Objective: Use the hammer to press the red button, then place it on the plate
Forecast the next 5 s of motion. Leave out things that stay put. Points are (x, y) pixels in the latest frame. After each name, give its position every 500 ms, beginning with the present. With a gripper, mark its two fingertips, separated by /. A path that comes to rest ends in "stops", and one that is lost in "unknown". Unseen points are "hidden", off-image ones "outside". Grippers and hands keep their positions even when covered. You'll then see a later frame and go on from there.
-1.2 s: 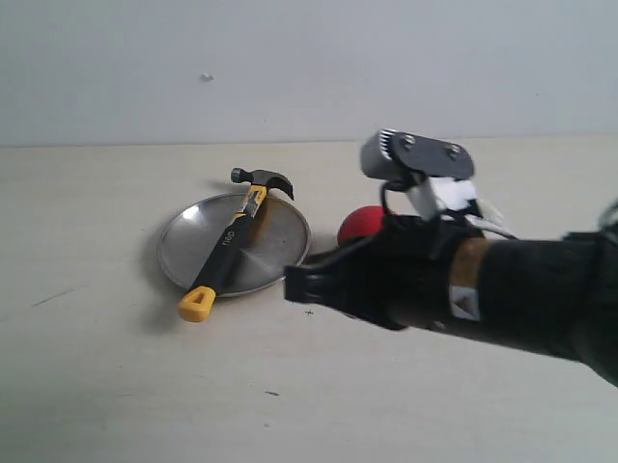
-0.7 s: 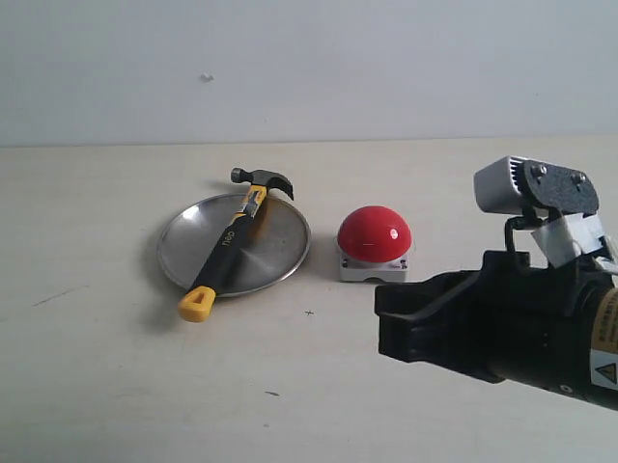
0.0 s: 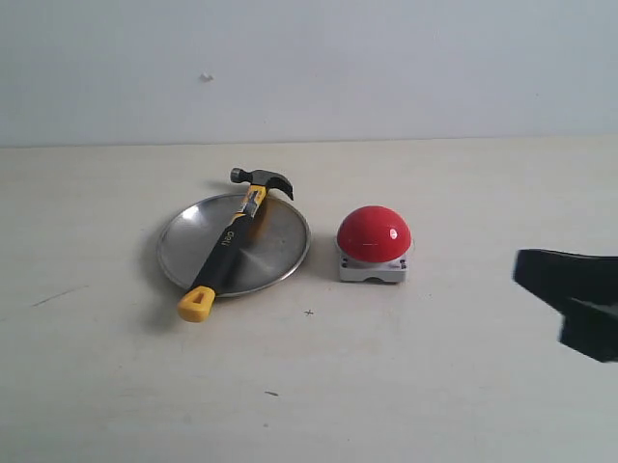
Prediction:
robot's right gripper: (506, 265)/(507, 265) outside outside outside outside outside stops

